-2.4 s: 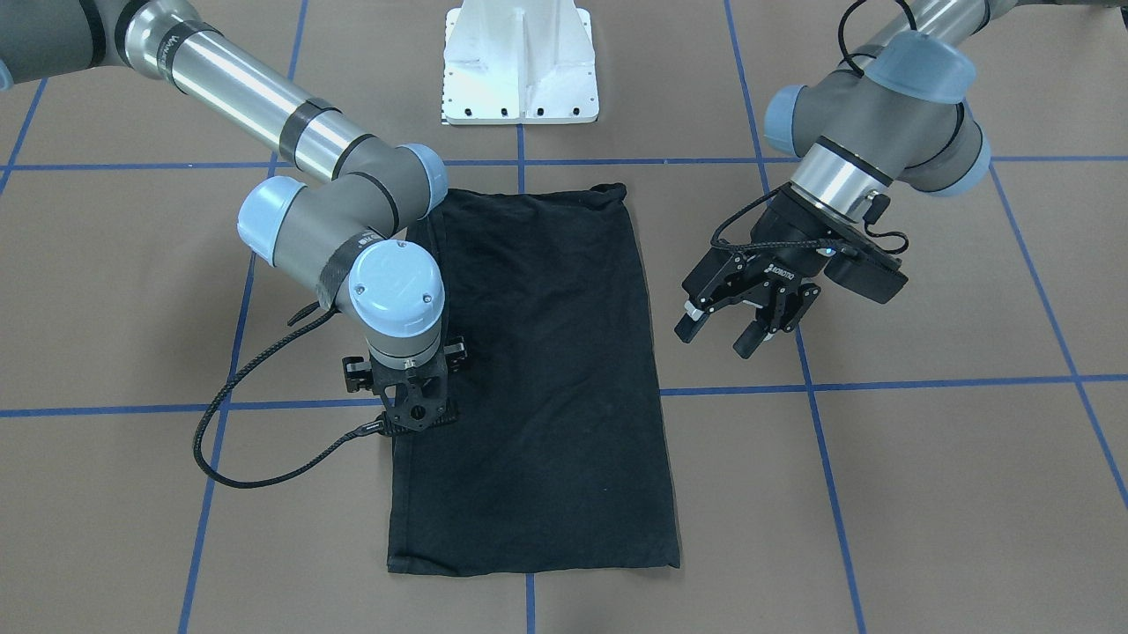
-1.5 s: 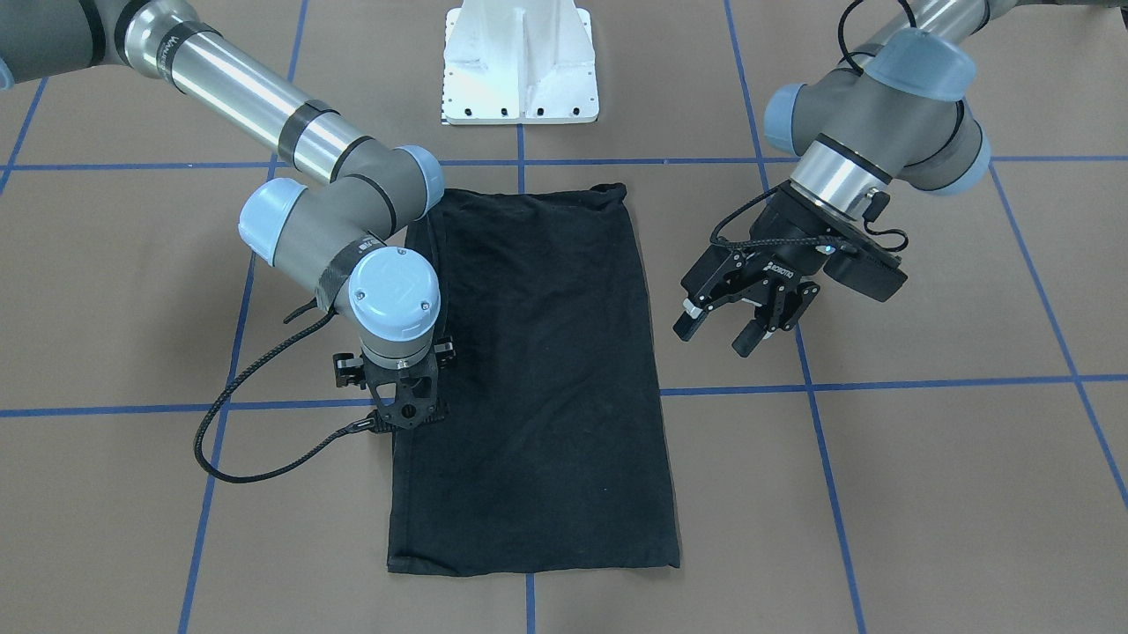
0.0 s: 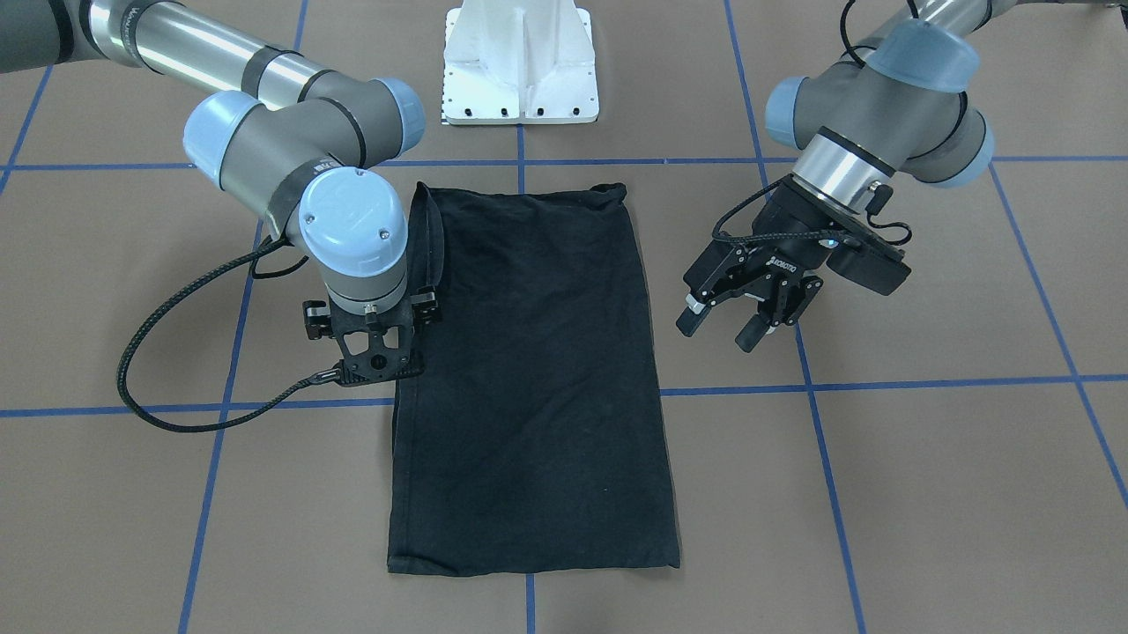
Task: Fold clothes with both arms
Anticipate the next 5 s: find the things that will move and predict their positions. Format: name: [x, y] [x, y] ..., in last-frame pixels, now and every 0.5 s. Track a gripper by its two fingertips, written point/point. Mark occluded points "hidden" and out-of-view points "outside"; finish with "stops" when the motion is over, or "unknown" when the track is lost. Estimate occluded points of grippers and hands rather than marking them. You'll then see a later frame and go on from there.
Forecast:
black garment: [529, 382] [529, 382] [529, 382] [529, 382] [529, 382] [526, 382] [517, 381] [508, 379] stops
robot's left gripper: [739, 348]/[684, 332] [748, 332]/[690, 319] [755, 318]/[696, 308] [754, 315]/[696, 305] [752, 314]/[693, 304] [749, 313]/[690, 303] [747, 313]/[688, 302] [748, 312]/[689, 302] [714, 265]/[661, 255] [648, 198]/[603, 191] [619, 171]/[579, 168]
robot's right gripper: [413, 327]/[344, 338] [433, 320]/[363, 332] [450, 296]/[386, 304] [449, 280]/[389, 285] [445, 279]/[387, 283] [425, 286]/[366, 289] [383, 291]/[321, 294] [380, 265]/[314, 273] [391, 221]/[320, 233] [396, 195]/[324, 212] [383, 202]/[317, 222]

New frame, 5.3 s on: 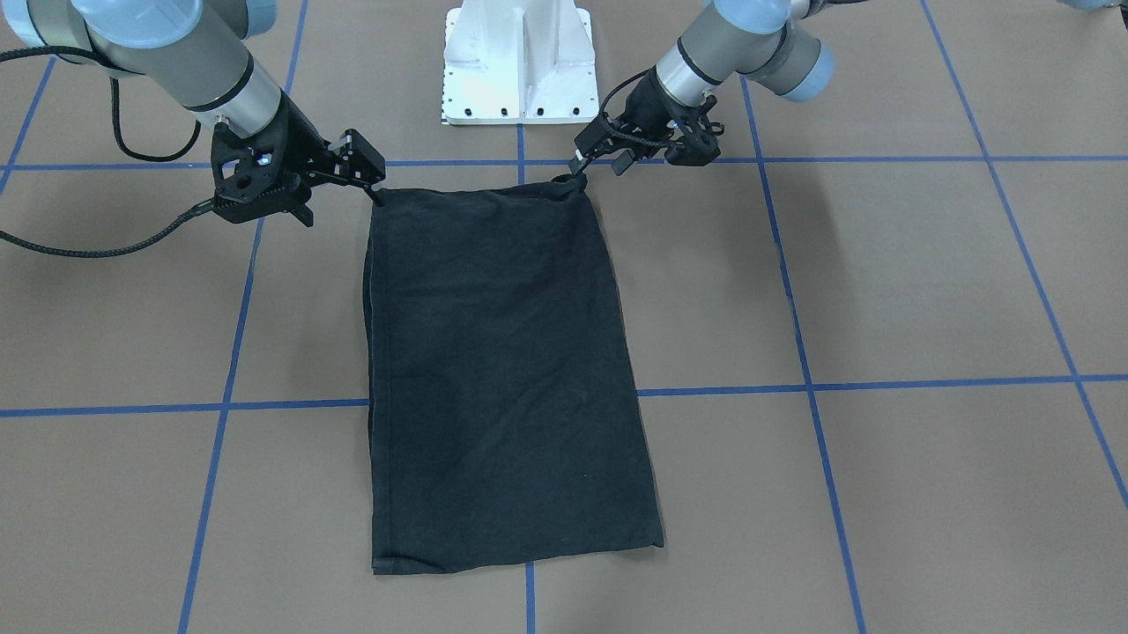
robot's left gripper: [613, 173]/[573, 172] [595, 176]/[555, 177] [589, 180]/[551, 181] [581, 187]/[553, 188] [569, 193]/[567, 193] [580, 182]/[578, 182] stops
robot's right gripper: [380, 202]/[316, 222] [380, 201]/[315, 220] [380, 201]/[316, 219] [381, 200]/[316, 219] [382, 201]/[317, 219] [415, 195]/[355, 209] [460, 205]/[407, 210] [444, 213]/[393, 213] [440, 210]/[388, 207] [444, 203]/[393, 199] [449, 212]/[398, 206]

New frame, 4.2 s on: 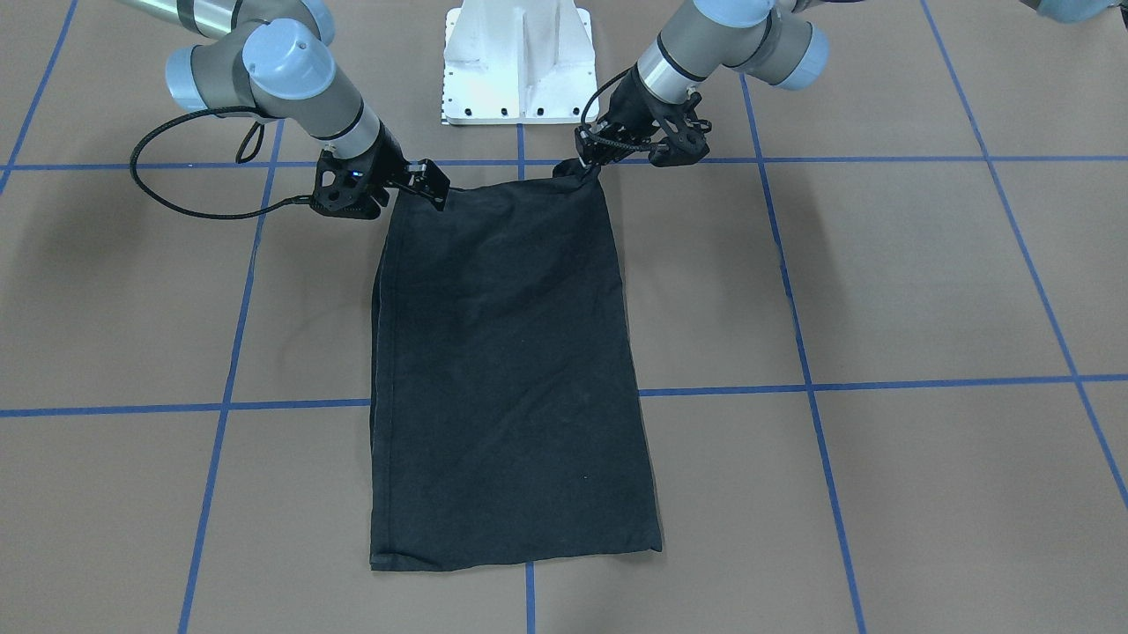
black garment: [508, 377] [508, 377] [508, 377] [508, 377] [508, 377] [508, 377] [504, 357] [499, 329] [493, 301] [491, 313] [489, 343]
robot's left gripper: [580, 177]/[579, 177] [580, 177]/[578, 177] [580, 177]/[578, 177] [579, 177]/[578, 177] [579, 176]/[577, 177] [578, 176]/[577, 176] [578, 162]/[577, 162] [588, 142]/[586, 142] [583, 113]/[581, 113] [568, 158]/[566, 158] [574, 275]/[572, 275]
robot's right gripper: [441, 207]/[389, 204] [445, 206]/[394, 201] [450, 212]/[399, 207] [445, 215]/[407, 211] [433, 215]/[423, 214] [433, 213]/[430, 213] [446, 173]/[443, 173] [443, 125]/[440, 125] [415, 132]/[412, 132] [407, 187]/[404, 187] [415, 242]/[412, 241]

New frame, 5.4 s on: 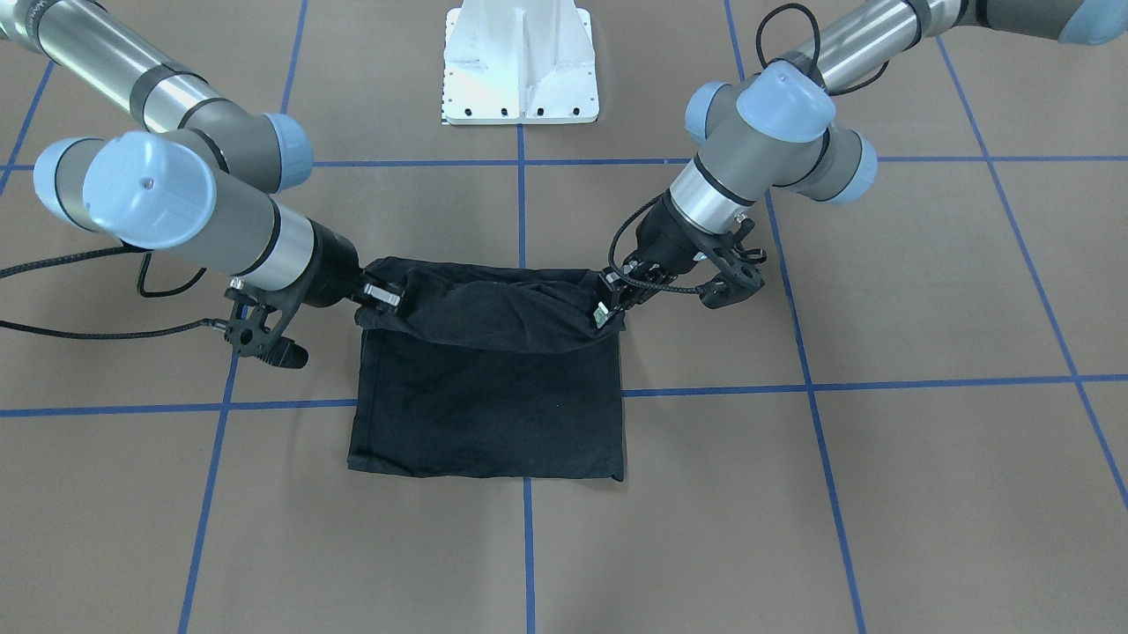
robot's left gripper: [598, 322]/[597, 322] [603, 372]/[602, 372] [622, 393]/[620, 394] [619, 395]/[617, 396] [611, 394]/[603, 396] [626, 389]/[590, 402] [660, 398]/[618, 416] [719, 385]/[679, 400] [736, 374]/[695, 388] stops
robot's right gripper: [410, 306]/[406, 304] [406, 358]/[403, 356] [403, 391]/[399, 389] [387, 405]/[384, 402] [392, 405]/[388, 402] [411, 419]/[370, 394] [479, 398]/[422, 373] [491, 396]/[430, 380] [461, 414]/[400, 401] [408, 455]/[344, 441] [365, 486]/[297, 473]

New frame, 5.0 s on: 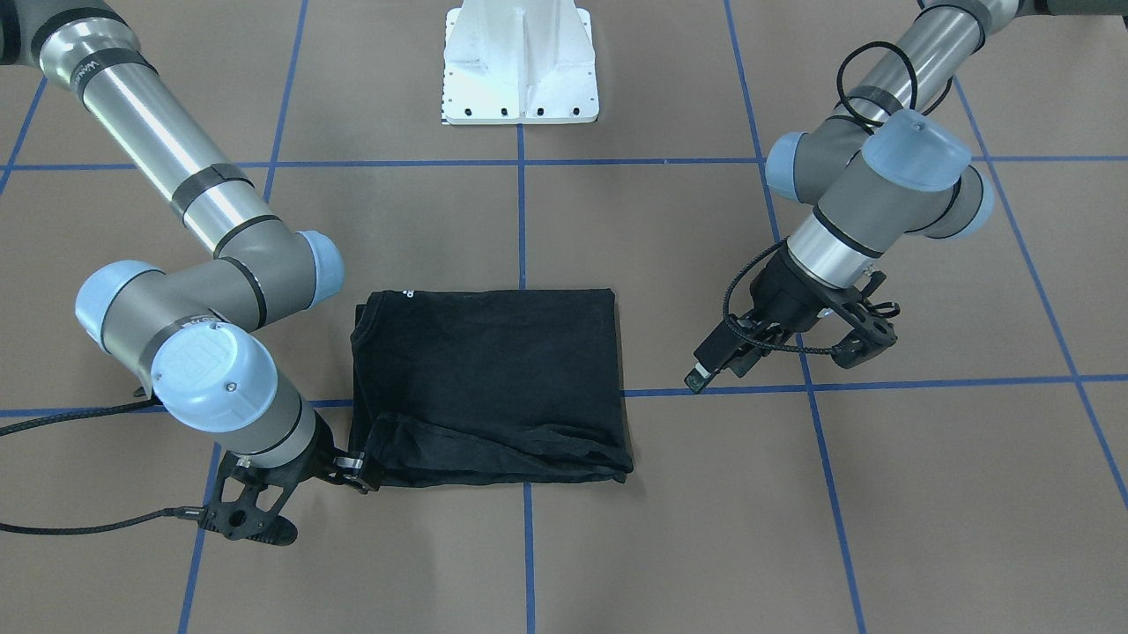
robot's left gripper: [733, 373]/[693, 386] [809, 379]/[759, 379] [1002, 357]/[941, 344] outside/[1087, 296] outside outside outside outside stops
robot's right gripper: [366, 486]/[298, 472] [292, 526]/[214, 519] [153, 495]/[66, 498] outside outside outside outside outside outside outside outside

